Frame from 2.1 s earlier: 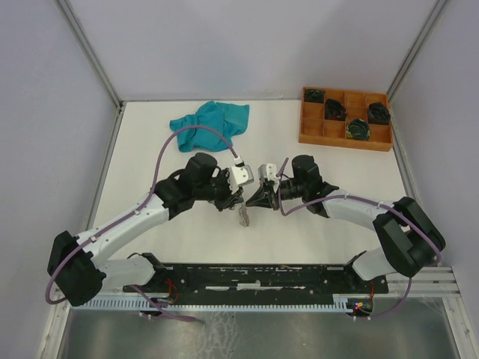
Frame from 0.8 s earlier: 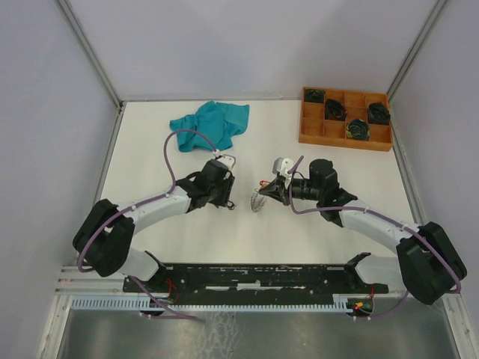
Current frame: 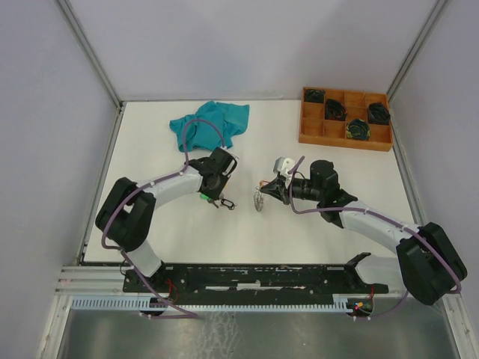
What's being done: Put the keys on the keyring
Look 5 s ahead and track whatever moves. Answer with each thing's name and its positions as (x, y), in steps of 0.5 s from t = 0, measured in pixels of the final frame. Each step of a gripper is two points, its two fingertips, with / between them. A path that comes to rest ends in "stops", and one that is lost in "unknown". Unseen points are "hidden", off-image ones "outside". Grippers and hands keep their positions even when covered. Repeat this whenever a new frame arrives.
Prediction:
large metal keyring with coiled loops: (259, 197) (258, 198) (257, 198) (256, 199) (255, 202) (252, 205) (252, 204) (255, 197) (260, 194) (279, 185) (281, 187)
key with green tag: (208, 200) (208, 200) (209, 199) (214, 196) (222, 194) (229, 196) (231, 200) (231, 200) (233, 199) (245, 200) (249, 201)
robot's left gripper: (210, 194)/(214, 196) (211, 196)/(214, 198) (212, 196)/(212, 196) (213, 191)/(213, 191) (221, 188)/(221, 188) (232, 194)/(232, 194) (232, 197)/(232, 197) (231, 195)/(231, 195) (234, 194)/(234, 194) (247, 198)/(247, 198) (243, 199)/(243, 199)
robot's right gripper: (261, 189)/(261, 189) (261, 189)/(261, 189) (259, 190)/(259, 190) (259, 191)/(259, 191) (257, 194)/(257, 194) (252, 197)/(252, 197) (252, 196)/(252, 196) (254, 188)/(254, 188) (260, 186)/(260, 186) (280, 173)/(280, 173) (283, 175)/(283, 175)

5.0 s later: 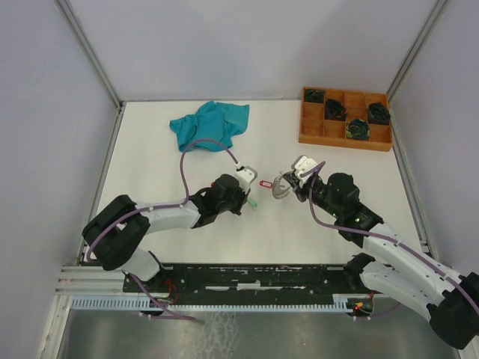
large metal keyring with coiled loops: (281, 186) (274, 194) (263, 202) (253, 207) (253, 208) (253, 208) (251, 210) (251, 209) (246, 206) (240, 203) (233, 196)
key with green tag: (251, 202) (240, 199) (240, 199) (240, 199) (240, 199) (240, 199) hidden hidden hidden (240, 199) (240, 199)
robot's left gripper: (245, 200)/(245, 200) (230, 190)/(235, 192) (236, 184)/(244, 192) (245, 196)/(249, 207) (249, 201)/(251, 209) (248, 196)/(249, 202) (249, 201)/(250, 203) (251, 203)/(251, 203) (250, 203)/(250, 203) (241, 194)/(241, 194) (232, 186)/(232, 186)
robot's right gripper: (284, 175)/(284, 175) (275, 184)/(275, 184) (264, 197)/(264, 197) (256, 198)/(256, 198) (254, 200)/(254, 200) (253, 200)/(253, 200) (252, 201)/(252, 201) (252, 202)/(252, 202) (252, 205)/(252, 195) (258, 193)/(271, 172) (268, 180)/(289, 171)

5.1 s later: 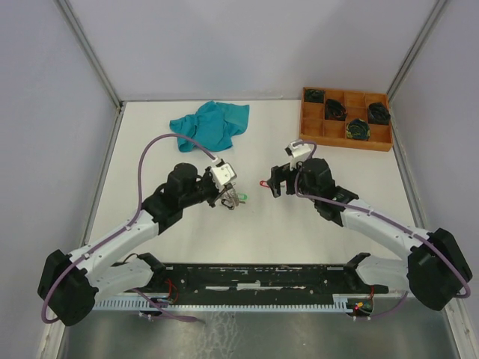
key with red tag: (268, 184) (268, 184) (268, 184) hidden hidden hidden (286, 209) (275, 203) stops
robot's right gripper: (269, 181)/(290, 171) (270, 187)/(286, 182) (269, 187)/(278, 185) (267, 186)/(272, 185) (271, 184)/(271, 184) (280, 189)/(280, 189) (289, 204)/(289, 204) (272, 199)/(272, 198) stops

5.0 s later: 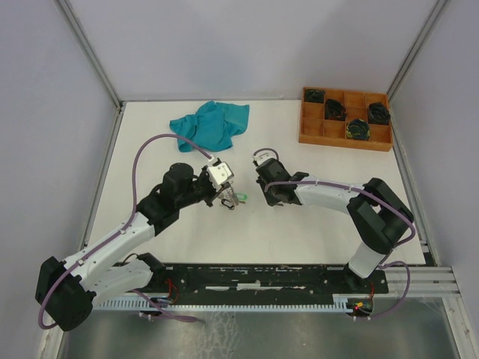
large metal keyring with coiled loops: (231, 194) (231, 194) (231, 195) (233, 197) (236, 200) (241, 204) (246, 207) stops
key with red tag: (276, 203) (276, 203) (276, 202) (270, 192) (268, 187) (262, 194) (257, 200) stops
robot's left gripper: (230, 184)/(230, 184) (230, 184)/(230, 184) (230, 184)/(230, 184) (232, 187)/(232, 187) (236, 192)/(236, 192) (244, 195)/(244, 195) (247, 198)/(247, 198) stops
robot's right gripper: (270, 197)/(272, 196) (271, 198)/(272, 198) (271, 199)/(271, 199) (271, 190)/(271, 190) (268, 185)/(268, 185) (262, 192)/(262, 192) (257, 197)/(257, 197) stops

